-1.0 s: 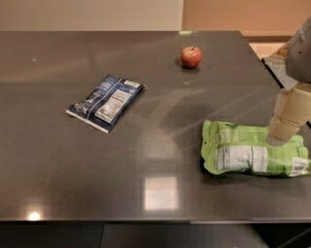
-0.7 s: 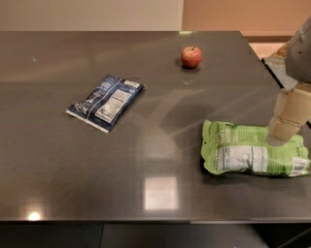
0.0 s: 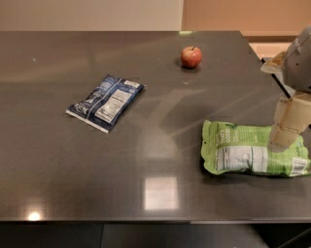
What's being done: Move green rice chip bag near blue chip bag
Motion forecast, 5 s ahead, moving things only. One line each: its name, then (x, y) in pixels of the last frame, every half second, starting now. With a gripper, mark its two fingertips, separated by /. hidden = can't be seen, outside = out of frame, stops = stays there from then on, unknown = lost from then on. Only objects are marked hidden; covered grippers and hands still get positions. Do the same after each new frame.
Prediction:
green rice chip bag: (256, 149) (256, 149) (256, 149) (255, 149) (255, 148) (248, 138) (235, 122) (208, 104) (181, 91) (160, 85) (147, 83)
robot gripper: (275, 149)/(261, 69) (277, 159)/(258, 82) (274, 168)/(252, 94) (267, 171)/(247, 109) (257, 163)/(245, 128) (248, 148)/(240, 122) (234, 127)/(230, 107) (209, 108)/(206, 89) (183, 93)/(181, 76) (162, 87)/(161, 70) (149, 85)/(149, 69)

